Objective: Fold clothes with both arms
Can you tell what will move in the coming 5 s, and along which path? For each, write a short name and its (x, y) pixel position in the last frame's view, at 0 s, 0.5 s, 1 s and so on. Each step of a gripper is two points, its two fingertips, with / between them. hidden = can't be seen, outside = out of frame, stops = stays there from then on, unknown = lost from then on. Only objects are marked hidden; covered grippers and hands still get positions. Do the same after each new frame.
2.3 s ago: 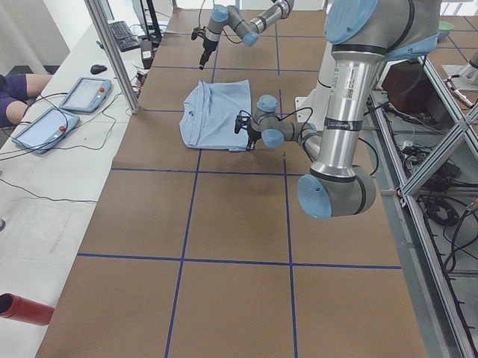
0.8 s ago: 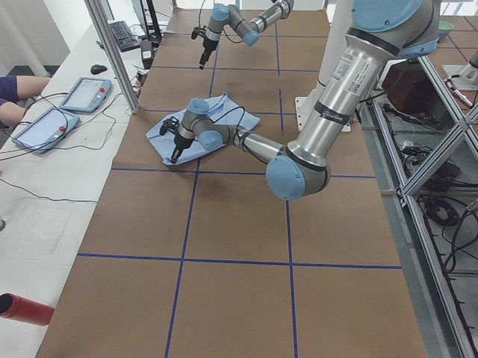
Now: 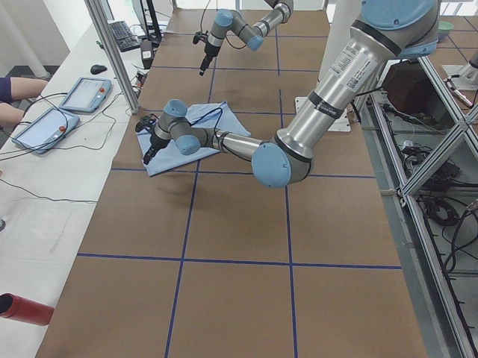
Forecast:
light blue shirt: (190, 137) (190, 137) (190, 137) (190, 137) (190, 137) (190, 137) (190, 137) (190, 137) (200, 129) (214, 118) (222, 111)
robot's left gripper: (148, 162)/(154, 155) (150, 160)/(161, 148) stops
robot's right gripper: (201, 77)/(206, 70) (197, 93)/(203, 88) (200, 104)/(206, 99) (204, 107)/(208, 102) (205, 108)/(210, 103) (206, 108)/(210, 104) (207, 106)/(207, 106) (208, 99)/(208, 99) (235, 92)/(235, 92) (250, 91)/(250, 91) (251, 91)/(252, 85)

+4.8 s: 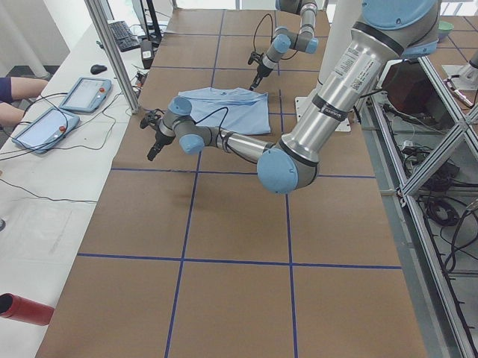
robot's right gripper: (251, 90)/(252, 88) (251, 95)/(252, 87) (250, 102)/(250, 95) (249, 102)/(249, 98) (249, 100)/(249, 100) (247, 99)/(247, 99) (248, 90)/(248, 90) (251, 92)/(251, 88) (237, 87)/(238, 77) (222, 92)/(223, 81) (219, 96)/(220, 88)

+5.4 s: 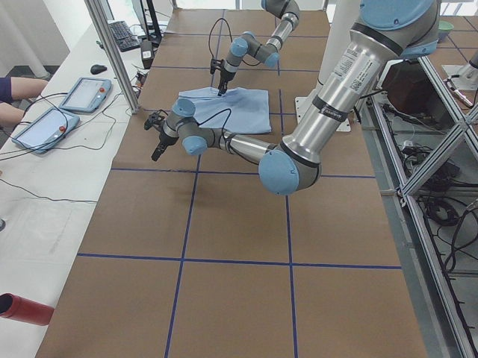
robot's left gripper: (155, 160)/(165, 147) (155, 160)/(165, 148) (155, 160)/(165, 148) (155, 160)/(165, 148) (156, 160)/(165, 148) (156, 160)/(166, 147) (158, 157)/(168, 144) (190, 144)/(195, 129) (235, 134)/(236, 117) (257, 135)/(254, 123) (264, 134)/(262, 124)
robot's right gripper: (220, 97)/(220, 91) (221, 97)/(221, 92) (222, 98)/(222, 95) (222, 98)/(222, 97) (221, 94)/(221, 94) (224, 90)/(224, 90) (221, 90)/(222, 84) (226, 83)/(228, 77) (244, 76)/(249, 73) (247, 77)/(253, 74) (247, 77)/(253, 75)

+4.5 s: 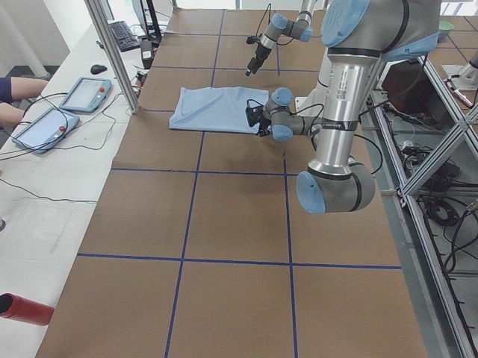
robot's left gripper: (257, 135)/(254, 123) (264, 134)/(262, 124) (266, 132)/(264, 123) (268, 132)/(265, 124) (268, 130)/(266, 124) (267, 125)/(267, 125) stops
robot's right gripper: (247, 77)/(253, 74) (247, 77)/(253, 75) (247, 77)/(253, 75) (247, 77)/(253, 75) (247, 77)/(253, 75) (249, 82)/(256, 81) (255, 90)/(261, 87) (256, 95)/(262, 92) (254, 95)/(260, 91) stops

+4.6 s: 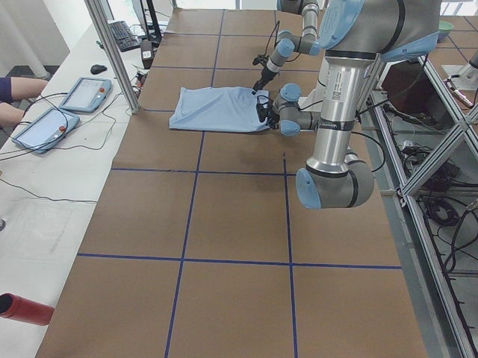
light blue shirt: (222, 110) (222, 110) (222, 110) (224, 110) (233, 108) (242, 106) (250, 104) (247, 110) (239, 113) (229, 114) (222, 115)
robot's left gripper: (267, 124)/(267, 124) (267, 124)/(267, 124) (267, 124)/(267, 123) (268, 122)/(268, 122) (270, 114)/(270, 114) (277, 96)/(277, 96) (286, 87)/(285, 87) (272, 90)/(271, 89) (237, 96)/(237, 96) (206, 104)/(206, 103) (190, 118)/(190, 118)
robot's right gripper: (253, 95)/(259, 90) (252, 95)/(258, 91) (253, 95)/(254, 94) (252, 94)/(252, 94) (251, 89)/(251, 88) (258, 76)/(258, 76) (269, 65)/(269, 65) (258, 73)/(258, 73) (239, 82)/(239, 82) (227, 89)/(227, 89) (220, 94)/(221, 94)

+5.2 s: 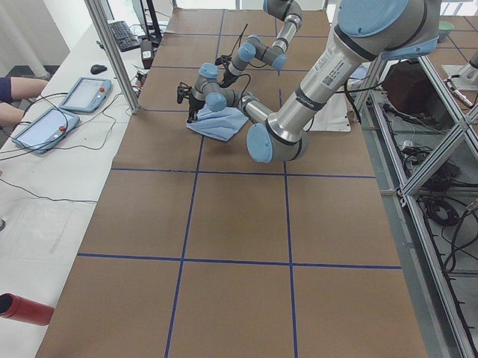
robot's left gripper: (190, 122)/(190, 122) (186, 128)/(189, 117) (185, 131)/(190, 118) stops
robot's right gripper: (219, 94)/(220, 93) (214, 88)/(220, 84) (227, 96)/(232, 88) (232, 108)/(236, 98) (234, 110)/(237, 101) (236, 110)/(241, 102) (238, 110)/(244, 104) (239, 111)/(245, 105) (240, 110)/(244, 106) (240, 106)/(240, 106) (226, 96)/(226, 96)

